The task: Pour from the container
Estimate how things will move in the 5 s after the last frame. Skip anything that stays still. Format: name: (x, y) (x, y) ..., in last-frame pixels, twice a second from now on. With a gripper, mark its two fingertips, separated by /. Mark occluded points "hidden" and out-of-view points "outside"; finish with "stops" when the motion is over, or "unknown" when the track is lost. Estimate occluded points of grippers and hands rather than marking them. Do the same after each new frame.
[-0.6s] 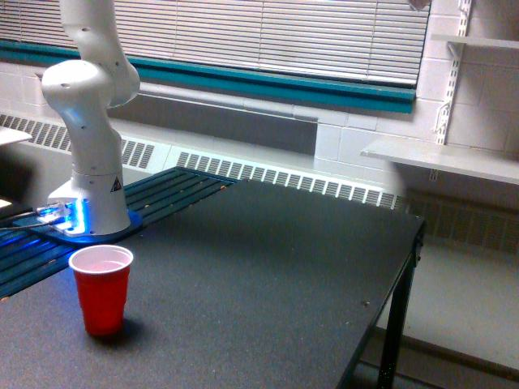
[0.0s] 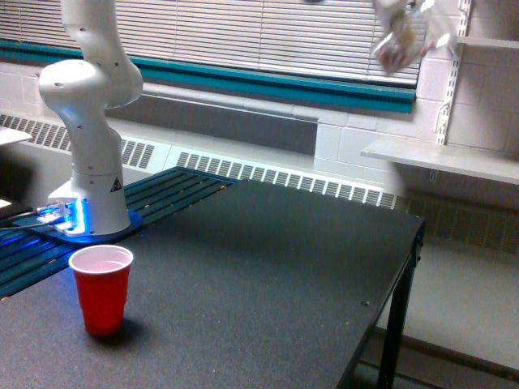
clear plastic cup: (414, 39) (363, 98) (313, 157) (269, 170) (230, 169) (193, 171) (158, 174) (130, 179) (111, 182) (98, 193) (95, 203)
pink and white candies: (394, 57) (347, 114) (301, 172) (255, 184) (214, 182) (178, 182) (143, 183) (117, 187) (97, 186) (85, 194) (84, 205)
gripper: (403, 49)/(403, 50) (360, 120)/(360, 120) (311, 162)/(312, 162) (266, 177)/(268, 177) (226, 174)/(228, 175) (189, 175)/(192, 176) (157, 177)/(160, 178) (126, 181)/(130, 182) (107, 183)/(111, 185) (93, 190)/(97, 191) (89, 199)/(94, 200)

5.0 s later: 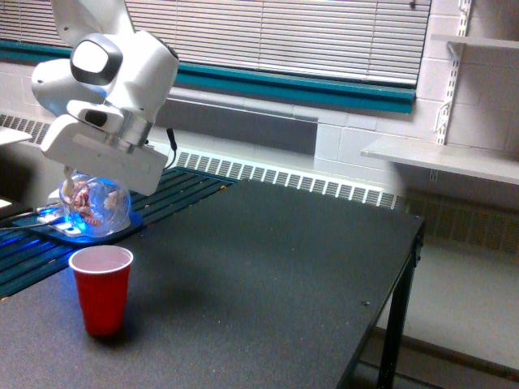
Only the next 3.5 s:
pink and white candies: (84, 205) (87, 212) (90, 218) (92, 217) (93, 213) hidden hidden hidden
gripper: (89, 199)/(94, 200) (92, 209)/(96, 210) (93, 207)/(97, 209) (90, 206)/(94, 208) (92, 198)/(96, 200) (95, 190)/(99, 192) (96, 189)/(100, 192) unknown

